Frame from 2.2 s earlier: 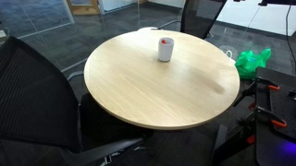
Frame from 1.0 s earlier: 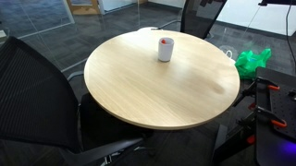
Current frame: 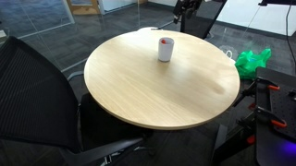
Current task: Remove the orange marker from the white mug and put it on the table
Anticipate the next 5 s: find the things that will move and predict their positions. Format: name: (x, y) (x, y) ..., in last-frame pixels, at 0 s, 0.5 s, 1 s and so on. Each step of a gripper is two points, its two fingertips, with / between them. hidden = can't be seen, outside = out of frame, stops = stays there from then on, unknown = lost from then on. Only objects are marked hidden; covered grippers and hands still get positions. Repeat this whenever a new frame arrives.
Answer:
gripper: (187, 18)/(175, 22) (187, 20)/(175, 25) (183, 26)/(173, 31) (179, 34)/(172, 37) (174, 37)/(168, 39) (170, 38)/(165, 40) (168, 39)/(163, 41) (167, 40)/(162, 42) (165, 41)/(160, 42) (163, 41)/(160, 42) (162, 42)/(160, 42)

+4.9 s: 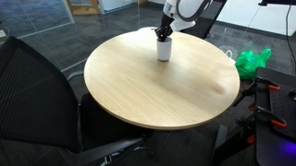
orange marker: hidden hidden hidden (167, 46) (169, 37) (170, 25) (170, 40) (170, 54) (171, 68) (170, 80) (170, 92)
gripper: (162, 42)/(160, 42) (161, 42)/(159, 43) (163, 41)/(161, 42) (165, 38)/(163, 39) (167, 27)/(165, 28) (168, 13)/(166, 14) (165, 14)/(163, 16) (165, 32)/(163, 34) (163, 57)/(162, 60) (162, 75)/(161, 77) (162, 84)/(161, 87)

